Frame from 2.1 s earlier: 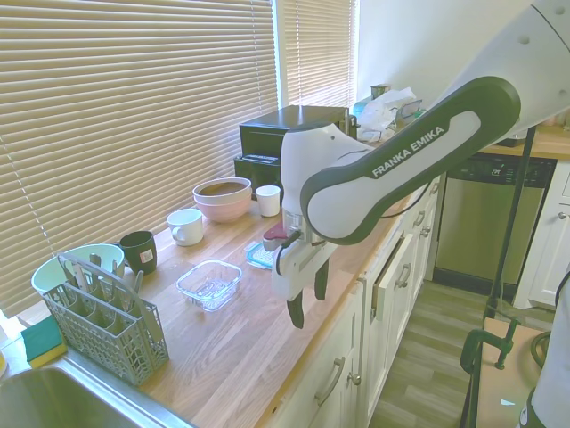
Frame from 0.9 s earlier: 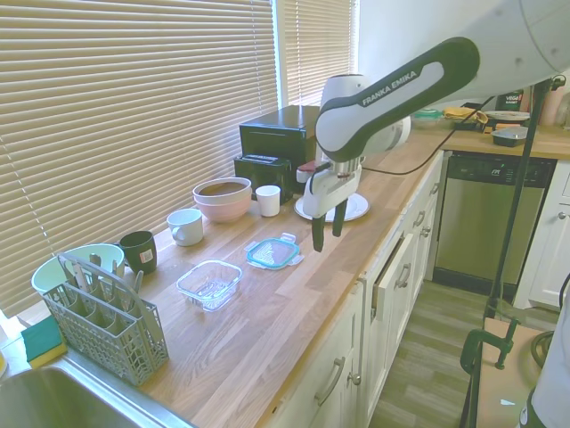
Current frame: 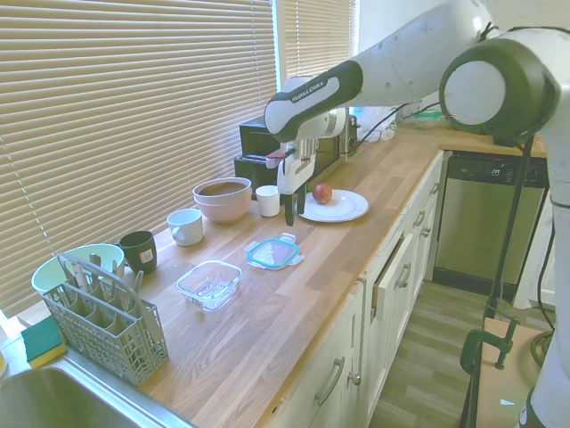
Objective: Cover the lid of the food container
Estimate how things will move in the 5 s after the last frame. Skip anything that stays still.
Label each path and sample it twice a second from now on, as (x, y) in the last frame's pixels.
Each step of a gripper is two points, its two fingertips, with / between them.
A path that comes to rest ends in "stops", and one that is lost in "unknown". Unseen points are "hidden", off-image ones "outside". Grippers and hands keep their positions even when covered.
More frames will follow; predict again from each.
clear lid with blue rim: (273, 253) (273, 253) (272, 253) (272, 254) (271, 255) (268, 258) (265, 261) (262, 266) (261, 268) (261, 268) (265, 252)
gripper: (301, 213)/(291, 223) (296, 223)/(287, 231) (290, 232)/(282, 240) (290, 237)/(281, 245) (288, 240)/(279, 246) (281, 243)/(272, 249) (281, 245)/(271, 251) (277, 252)/(271, 254) (276, 254)/(272, 254) (274, 252)/(273, 252) (274, 223)/(274, 223)

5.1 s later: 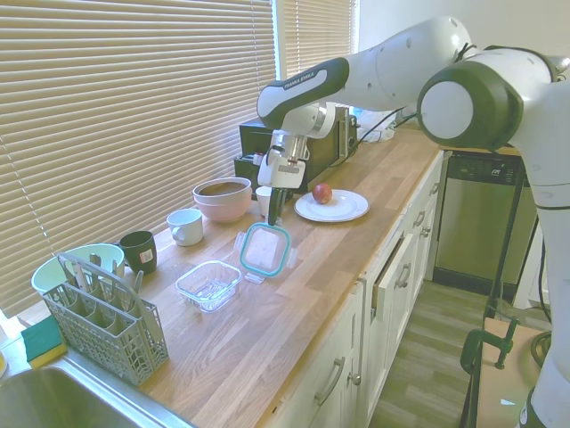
clear lid with blue rim: (265, 250) (256, 244) (242, 240) (232, 238) (223, 242) (213, 249) (208, 259) (203, 268) (204, 272) stops
gripper: (272, 223)/(272, 223) (260, 213)/(260, 213) (244, 211)/(244, 211) (232, 210)/(232, 210) (219, 214)/(219, 214) (202, 229)/(202, 229) (188, 248)/(188, 248) (182, 263)/(182, 263) (177, 276)/(177, 276) (182, 280)/(182, 280) (181, 282)/(181, 282)

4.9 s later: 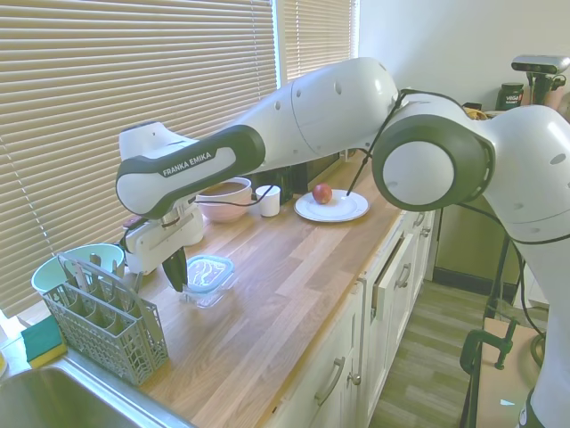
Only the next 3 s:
gripper: (181, 283)/(181, 283) (177, 279)/(177, 279) (173, 281)/(173, 281) (171, 282)/(170, 283) (181, 258)/(166, 268) (243, 236)/(222, 249) (290, 266)/(272, 284)

